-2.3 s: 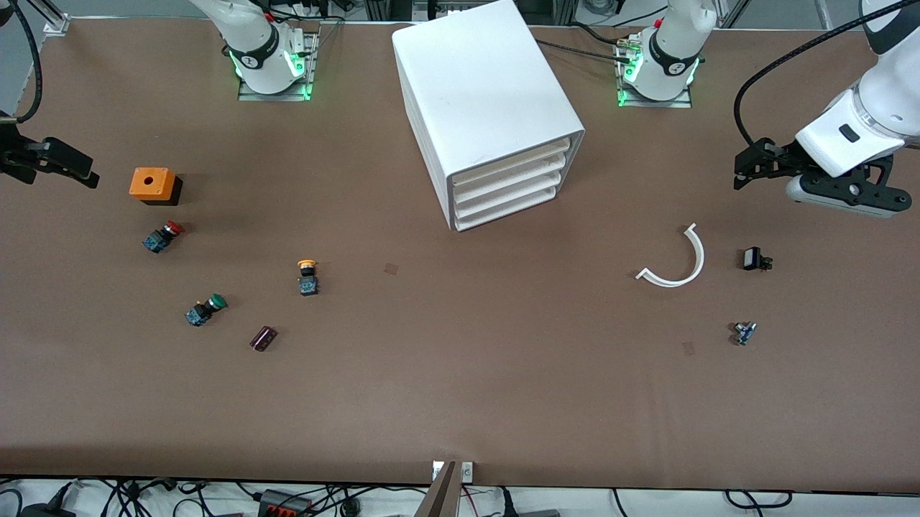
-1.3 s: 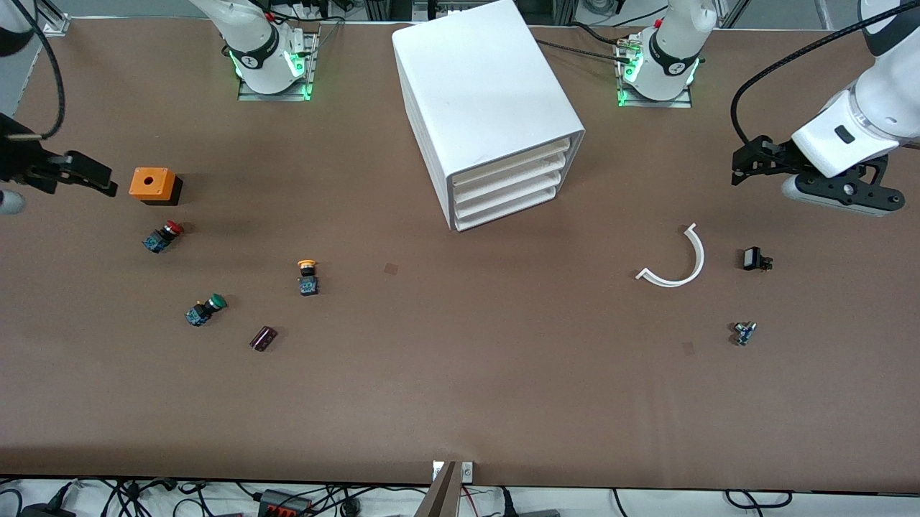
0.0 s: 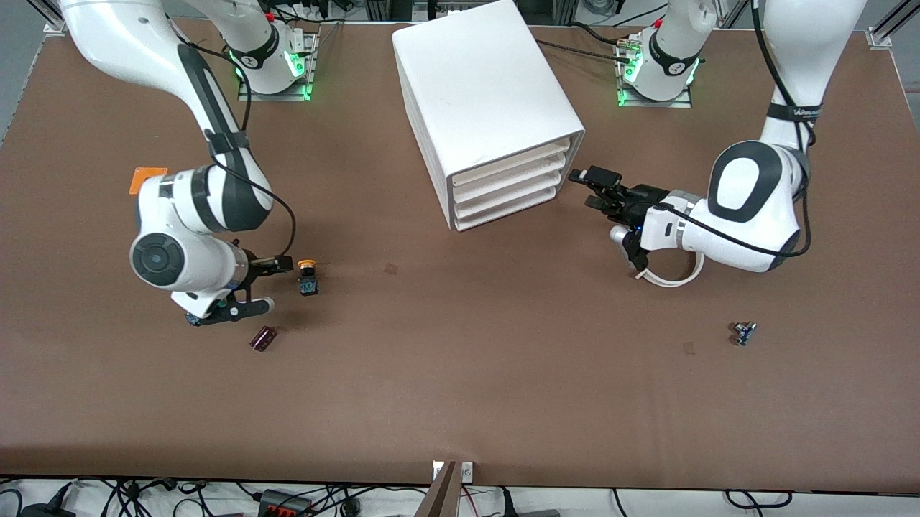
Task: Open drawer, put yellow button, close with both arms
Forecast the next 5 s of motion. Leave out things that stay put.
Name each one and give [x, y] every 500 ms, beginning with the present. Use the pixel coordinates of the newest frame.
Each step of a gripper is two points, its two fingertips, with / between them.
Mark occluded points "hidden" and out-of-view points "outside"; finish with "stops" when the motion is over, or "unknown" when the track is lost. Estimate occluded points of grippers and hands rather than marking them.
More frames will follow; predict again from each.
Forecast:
yellow push button: [308, 277] [308, 277] [308, 277] [307, 279] [305, 282] [304, 285] [331, 273] hidden hidden hidden [518, 197]
white drawer: [506, 152] [506, 152] [506, 152] [511, 162] [518, 175] [524, 187] stops
robot's left gripper: [571, 175]/[586, 199] [555, 165]/[560, 187] [539, 153]/[542, 172] [532, 154]/[533, 159] [544, 177]/[544, 182] [565, 215]/[566, 222] [585, 207]/[593, 231] [622, 210]/[653, 226] [661, 221]/[710, 236] [694, 231]/[749, 243] [694, 234]/[750, 244]
robot's right gripper: [242, 275]/[283, 268] [271, 289]/[310, 281] [285, 286]/[322, 278] [291, 284]/[323, 277] [299, 287]/[315, 283] [296, 300]/[314, 295] [309, 305]/[330, 297] [399, 261]/[420, 254] [450, 226]/[471, 217] [492, 199]/[512, 191] [506, 204]/[525, 197]

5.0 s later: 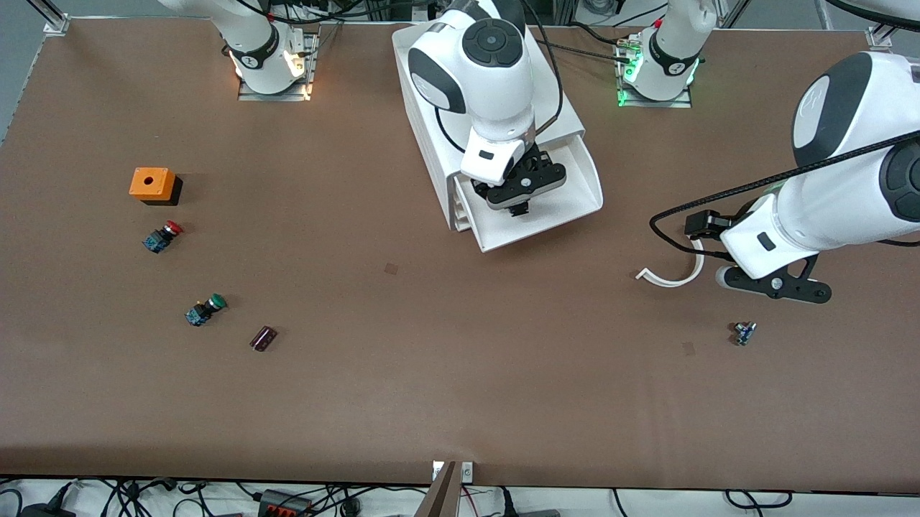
white drawer: [526, 191] [526, 191] [526, 191] [526, 191] [526, 191] [526, 191] [526, 190] [522, 183] [517, 172] [511, 161] [506, 152]
robot's left gripper: [694, 234]/[750, 244] [693, 234]/[749, 244] [693, 234]/[749, 244] [692, 234]/[748, 244] [647, 263]/[697, 262] [575, 268]/[620, 261] [534, 258]/[575, 248] [522, 236]/[563, 227] [501, 204]/[542, 195] [495, 187]/[535, 179] [495, 185]/[535, 177]
robot's right gripper: [506, 204]/[525, 197] [509, 204]/[528, 198] [510, 207]/[531, 200] [492, 207]/[538, 193] [401, 239]/[454, 234] [239, 287]/[292, 287] [157, 291]/[211, 290] [94, 274]/[149, 277] [30, 238]/[88, 241] [25, 223]/[85, 226] [38, 200]/[97, 202]

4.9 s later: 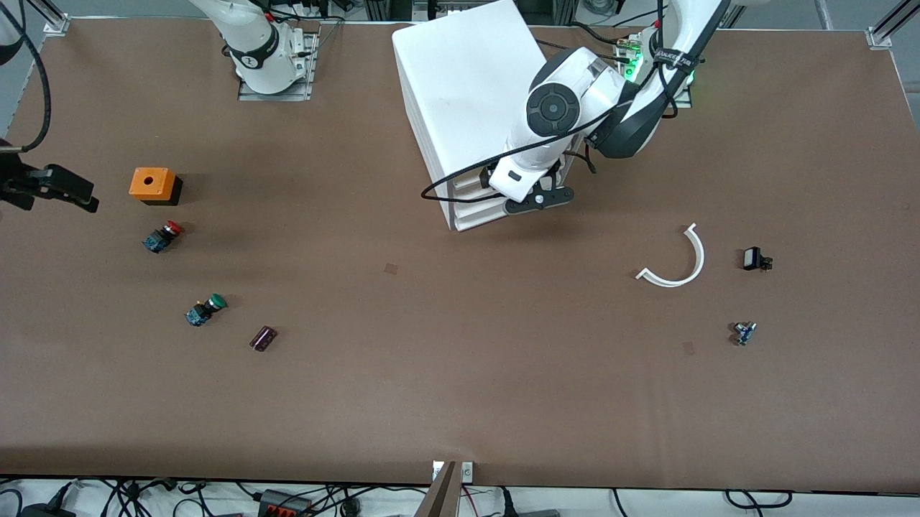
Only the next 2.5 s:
robot's left gripper: [494, 185]/[534, 176] [534, 214]/[576, 207] [632, 230]/[682, 231] [729, 226]/[785, 236] [747, 208]/[804, 218] [748, 198]/[804, 209]
robot's right gripper: [33, 206]/[93, 208] [43, 198]/[102, 200] [51, 198]/[109, 201] [56, 198]/[114, 200] [62, 196]/[120, 197] [62, 194]/[120, 195]

